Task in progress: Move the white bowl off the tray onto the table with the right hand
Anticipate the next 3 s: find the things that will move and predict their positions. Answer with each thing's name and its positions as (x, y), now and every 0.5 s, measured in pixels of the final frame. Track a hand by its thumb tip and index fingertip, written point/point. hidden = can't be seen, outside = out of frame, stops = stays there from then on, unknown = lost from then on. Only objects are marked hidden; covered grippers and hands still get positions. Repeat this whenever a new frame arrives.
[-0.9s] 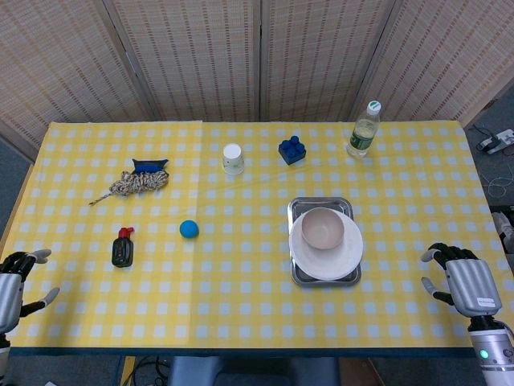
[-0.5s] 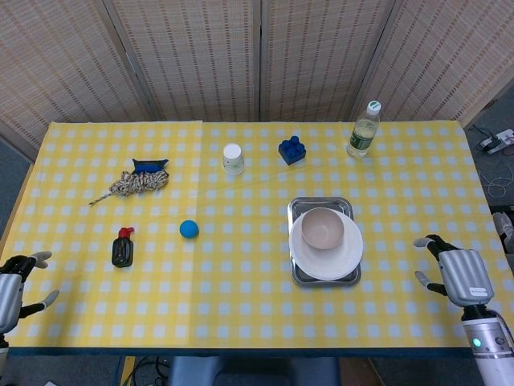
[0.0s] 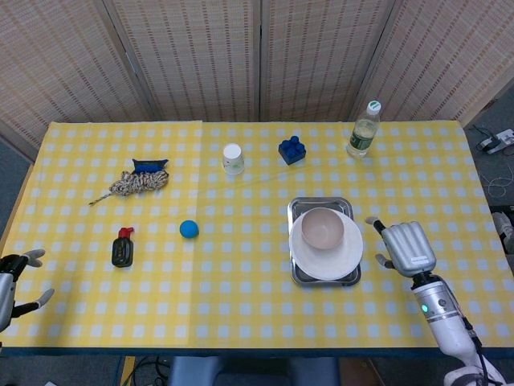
off-white bowl: (323, 228) (323, 228) (323, 228) (321, 225) (280, 232) (256, 248) (259, 249)
left robot hand: (53, 290)/(44, 252) (47, 289)/(35, 251) (44, 289)/(33, 251) (43, 289)/(31, 250) (38, 286)/(25, 248) (22, 285)/(5, 248) (27, 289)/(14, 253)
right robot hand: (377, 256)/(366, 220) (346, 261)/(336, 232) (333, 249)/(328, 232) (327, 246)/(321, 232) (288, 253)/(282, 241) (264, 262)/(251, 242) (308, 259)/(296, 232)

